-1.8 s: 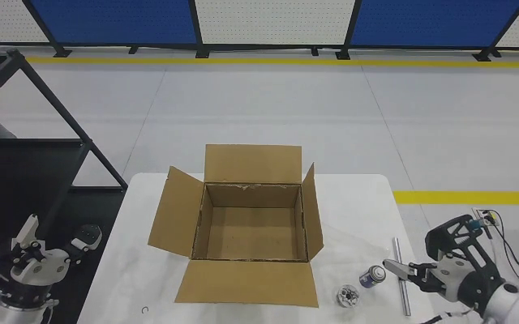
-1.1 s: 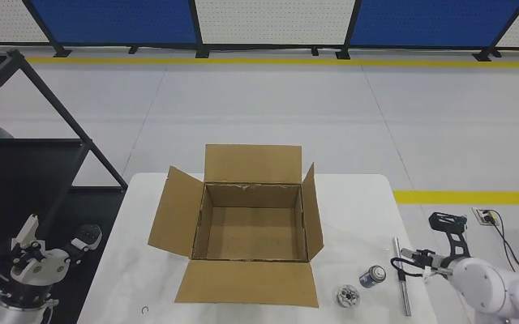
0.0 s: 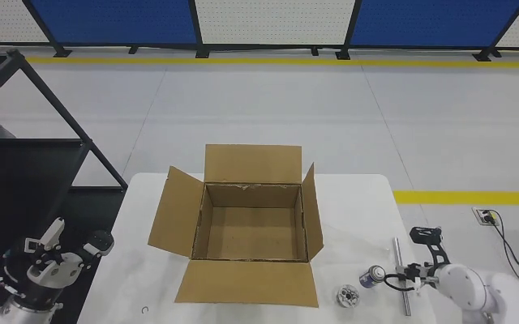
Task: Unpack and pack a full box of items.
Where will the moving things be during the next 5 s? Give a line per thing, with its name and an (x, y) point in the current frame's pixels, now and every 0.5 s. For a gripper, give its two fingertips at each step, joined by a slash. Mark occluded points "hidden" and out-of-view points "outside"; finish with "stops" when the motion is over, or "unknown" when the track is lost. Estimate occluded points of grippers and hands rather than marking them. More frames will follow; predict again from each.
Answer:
metal rod: (401, 276) (401, 276) (406, 271) (411, 266) (417, 259) (426, 248) (420, 236) (359, 210) (286, 188) (266, 194) (255, 201)
robot's left gripper: (111, 235)/(57, 220) (111, 235)/(57, 220) (111, 235)/(57, 220) (111, 235)/(57, 220) (111, 235)/(56, 220) (111, 235)/(56, 220) (111, 235)/(56, 220) (109, 228)/(54, 212) (110, 232)/(56, 216) (119, 229)/(66, 207) (122, 226)/(68, 202)
robot's right gripper: (395, 268)/(429, 272) (394, 271)/(417, 273) (394, 272)/(411, 273) (399, 274)/(402, 274) (419, 253)/(421, 253) (428, 239)/(429, 238) (428, 239)/(429, 238) (353, 205)/(354, 204) (287, 184)/(288, 183) (272, 194)/(273, 193) (244, 202)/(245, 201)

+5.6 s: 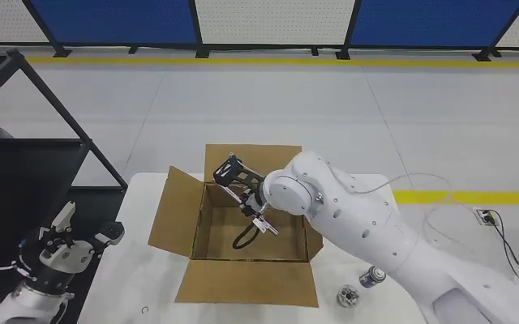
metal rod: (249, 208) (252, 221) (255, 232) (256, 235) stops
robot's left gripper: (122, 226)/(68, 202) (124, 230)/(76, 206) (125, 230)/(77, 206) (124, 231)/(75, 207) (128, 232)/(82, 208) (142, 231)/(104, 205) (143, 232)/(105, 205) (142, 232)/(104, 206) (150, 225)/(107, 196) stops
robot's right gripper: (243, 206)/(243, 205) (248, 226)/(248, 225) (253, 231)/(253, 230) (245, 242)/(263, 218) (245, 225)/(260, 206) (234, 226)/(259, 189) (237, 245)/(267, 195) (232, 247)/(262, 194) (290, 270)/(330, 206) (337, 291)/(375, 240) (338, 292)/(376, 243)

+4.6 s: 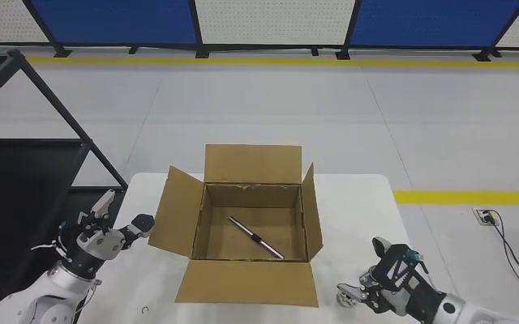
round metal part with holes: (348, 296) (348, 296) (348, 296) (348, 296) (348, 296) (347, 297) (353, 290) (361, 268) (345, 248) (320, 240) (259, 192)
robot's left gripper: (153, 219)/(109, 190) (149, 223)/(104, 193) (146, 222)/(101, 191) (151, 222)/(107, 192) (151, 222)/(107, 192) (151, 222)/(107, 192) (151, 222)/(107, 192) (151, 222)/(107, 192) (151, 222)/(107, 192) (152, 226)/(109, 195) (142, 235)/(94, 207)
robot's right gripper: (337, 291)/(375, 240) (344, 292)/(381, 248) (359, 289)/(397, 260) outside/(371, 274) (334, 322)/(359, 277) (334, 321)/(356, 279) (339, 302)/(350, 284) (358, 273)/(374, 252) (344, 261)/(360, 237) (309, 251)/(324, 224) (247, 196)/(264, 178)

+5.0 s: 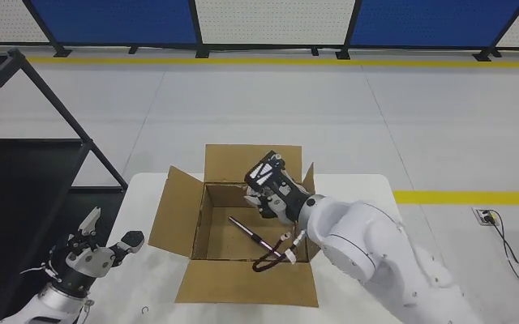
round metal part with holes: (259, 192) (256, 192) (252, 199) (253, 210) (254, 215) stops
robot's left gripper: (142, 235)/(94, 207) (145, 237)/(99, 209) (144, 237)/(97, 209) (142, 238)/(93, 211) (143, 239)/(94, 212) (143, 241)/(94, 214) (149, 242)/(102, 214) (155, 242)/(113, 213) (159, 244)/(119, 214) (180, 244)/(147, 213) (150, 237)/(98, 212)
robot's right gripper: (247, 196)/(264, 178) (243, 188)/(260, 174) (238, 205)/(253, 191) (245, 215)/(259, 204) (245, 217)/(259, 207) (237, 223)/(265, 202) (229, 220)/(264, 195) (227, 223)/(264, 193) (233, 233)/(278, 185) (318, 239)/(375, 209) (319, 240)/(376, 210)

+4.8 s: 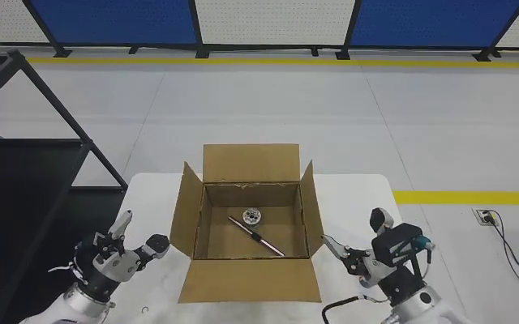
small blue can: (372, 276) (372, 276) (372, 276) (372, 276) (368, 260) (362, 219) (289, 207) (274, 202) (271, 204) (270, 207) (277, 211)
robot's left gripper: (166, 240)/(125, 211) (136, 236)/(71, 217) (155, 235)/(96, 214) stops
robot's right gripper: (319, 240)/(376, 210) (326, 249)/(380, 219) (359, 278)/(404, 266) (360, 277)/(399, 269) (367, 274)/(378, 271) (371, 227)/(385, 220) (270, 210)/(284, 197) (264, 198)/(276, 191) (265, 199)/(277, 192) (260, 208)/(269, 203) (268, 213)/(278, 209)

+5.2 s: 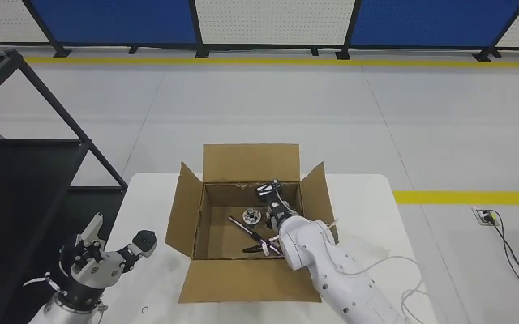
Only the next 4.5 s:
robot's left gripper: (155, 235)/(95, 214) (155, 235)/(95, 214) (155, 235)/(95, 214) (155, 235)/(95, 214) (135, 221)/(74, 198) (139, 226)/(97, 194) (152, 223)/(118, 189) (180, 220)/(156, 183) (196, 220)/(177, 182) (209, 224)/(199, 185)
robot's right gripper: (266, 214)/(282, 207) (253, 218)/(292, 201) (231, 227)/(279, 194) (228, 231)/(278, 193) (287, 208)/(338, 185) (319, 199)/(362, 194) (300, 209)/(331, 206) (280, 218)/(301, 216) (271, 214)/(295, 218) (249, 214)/(276, 219)

